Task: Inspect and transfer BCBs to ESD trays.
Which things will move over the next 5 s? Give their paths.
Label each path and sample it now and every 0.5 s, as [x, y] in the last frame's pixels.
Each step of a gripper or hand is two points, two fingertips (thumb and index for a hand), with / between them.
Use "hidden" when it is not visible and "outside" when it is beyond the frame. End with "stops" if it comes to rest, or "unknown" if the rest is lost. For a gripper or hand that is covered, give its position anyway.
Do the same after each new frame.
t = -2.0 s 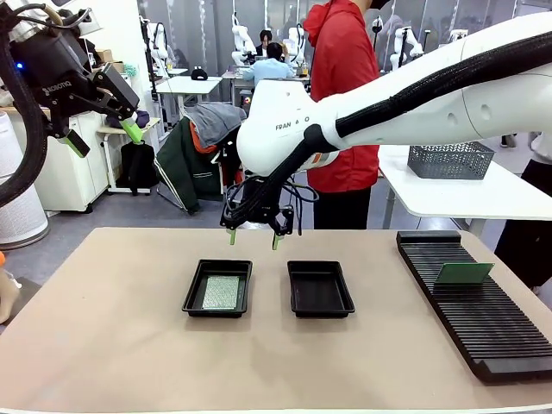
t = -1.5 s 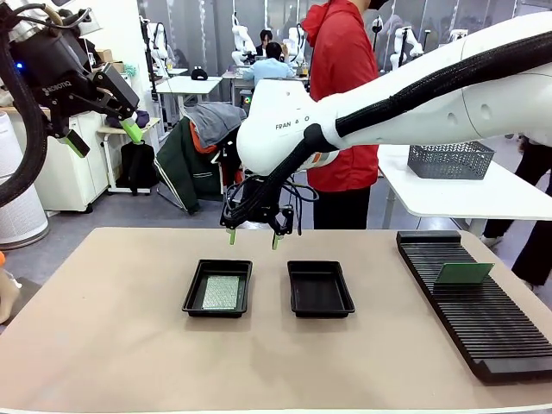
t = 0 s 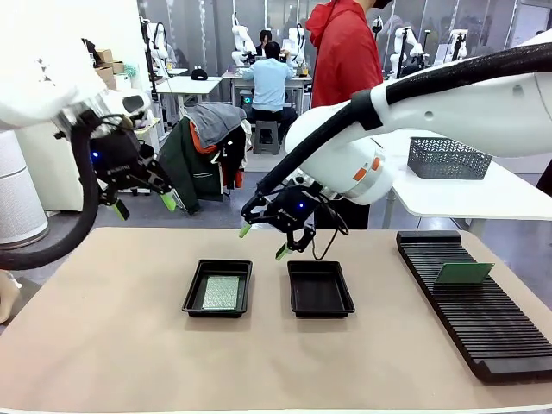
robot's left gripper: [170, 207]/[127, 215] [185, 232]/[144, 237] [197, 257]/[158, 259] [201, 266]/[164, 266] [206, 275]/[170, 275] [211, 283]/[177, 283] [213, 283]/[179, 283] [207, 286]/[185, 286] [200, 287]/[192, 286] stops
robot's right gripper: [276, 256]/[243, 235] [281, 265]/[252, 239] [293, 276]/[267, 249] stops

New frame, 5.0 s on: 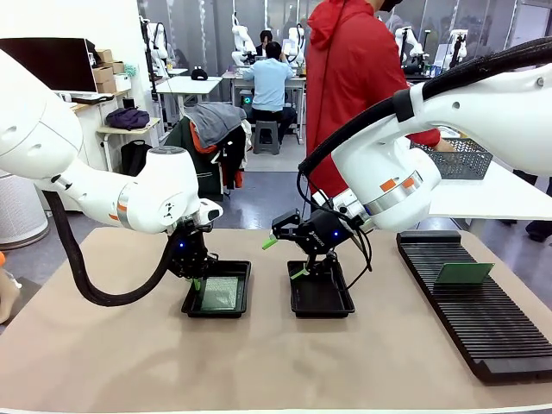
black plastic tray: [217, 289] [217, 289] [212, 278] [166, 277] [126, 281] [110, 286] [109, 290] stops
green circuit board: [220, 293] [220, 293] [216, 283] [174, 283] [135, 287] [119, 292] [118, 295] stops
robot's left gripper: [196, 287]/[195, 287] [196, 287]/[195, 287] [190, 273]/[189, 273] [150, 269]/[149, 269] [100, 281]/[99, 281] [88, 284]/[87, 284] [90, 290]/[89, 291] [92, 290]/[91, 290] [92, 290]/[91, 290] [97, 287]/[83, 291] [90, 270]/[58, 274]

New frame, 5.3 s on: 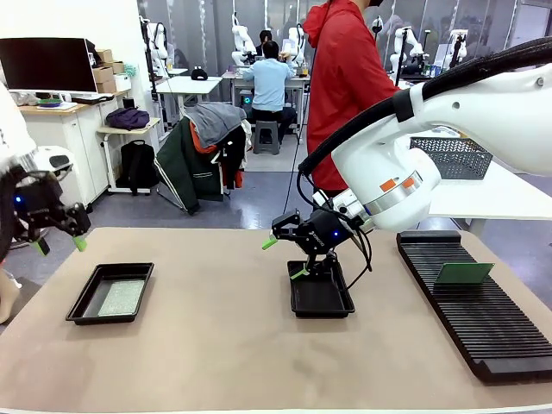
hand on the left: outside outside outside outside outside outside outside [446, 108]/[454, 109] [443, 101]/[450, 105] [429, 108]/[434, 115] [405, 145]/[407, 152]
robot's left gripper: [84, 249]/[44, 253] [78, 223]/[33, 226] stops
robot's right gripper: [290, 274]/[265, 247] [290, 274]/[265, 247] [290, 274]/[265, 247] [290, 274]/[265, 247] [290, 274]/[265, 247] [290, 274]/[265, 247] [331, 264]/[304, 238] [440, 231]/[412, 219] [493, 192]/[490, 202] [530, 176]/outside [536, 152]/outside

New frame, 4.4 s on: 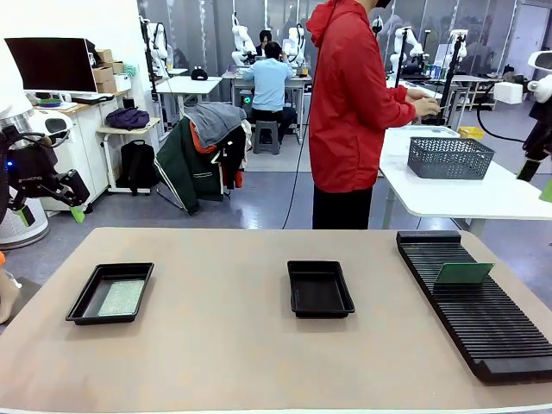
hand on the left: [434, 100]/[440, 108] [410, 137]/[413, 145] [386, 175]/[385, 182] [357, 204]/[353, 208] [335, 210]/[331, 211] [338, 211]/[334, 213] [351, 213]/[347, 215] [366, 215]/[361, 218] [368, 212]/[363, 215] [369, 206]/[364, 209] [368, 207]/[363, 210]
robot's right gripper: [522, 181]/[543, 200] [537, 154]/outside [534, 149]/outside [534, 150]/outside [525, 157]/outside [501, 192]/[527, 220] [483, 219]/[505, 248] [468, 237]/[487, 265] [459, 253]/[476, 280] stops

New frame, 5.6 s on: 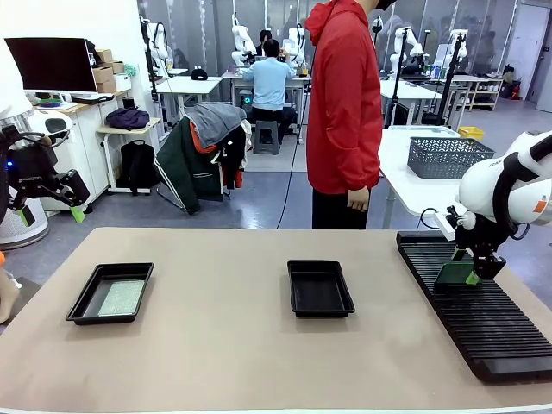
green circuit board: [464, 273] [464, 273] [463, 273] [463, 271] [475, 250] [498, 216] [518, 189] [526, 176] [525, 176] [522, 176] [484, 190]
hand on the left: [368, 208]/[363, 210] [367, 208]/[361, 211] [365, 209]/[360, 211] [365, 208]/[360, 211] [366, 208]/[361, 210] [365, 207]/[360, 210] [365, 204]/[359, 208] [363, 201]/[358, 205] [355, 199]/[349, 205] [356, 201]/[349, 207] [360, 205]/[353, 210]
robot's right gripper: [457, 262]/[469, 281] [463, 269]/[467, 277] [466, 274]/[466, 274] [466, 272]/[467, 273] [475, 255]/[475, 256] [501, 216]/[502, 217] [525, 182]/[526, 183] [529, 176]/[530, 177] [528, 176]/[529, 176] [527, 176]/[527, 177] [492, 185]/[492, 185]

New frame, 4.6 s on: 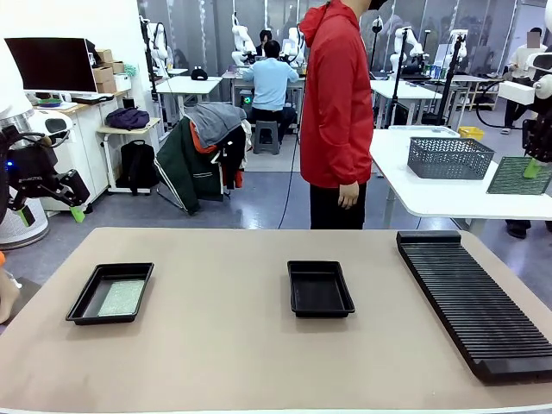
green circuit board: [522, 176] [474, 193] [426, 210] [379, 227] [357, 244] [335, 262] [323, 272] [318, 276] [313, 280] stops
hand on the left: [357, 202]/[350, 207] [360, 205]/[354, 210] [363, 209]/[357, 213] [367, 212]/[361, 216] stops
robot's right gripper: [523, 177]/[524, 177] [482, 186]/[482, 186] [428, 201]/[428, 200] [378, 227]/[377, 227] [341, 241]/[340, 240] [329, 262]/[329, 262] [321, 276]/[321, 275] [314, 281]/[313, 280] stops

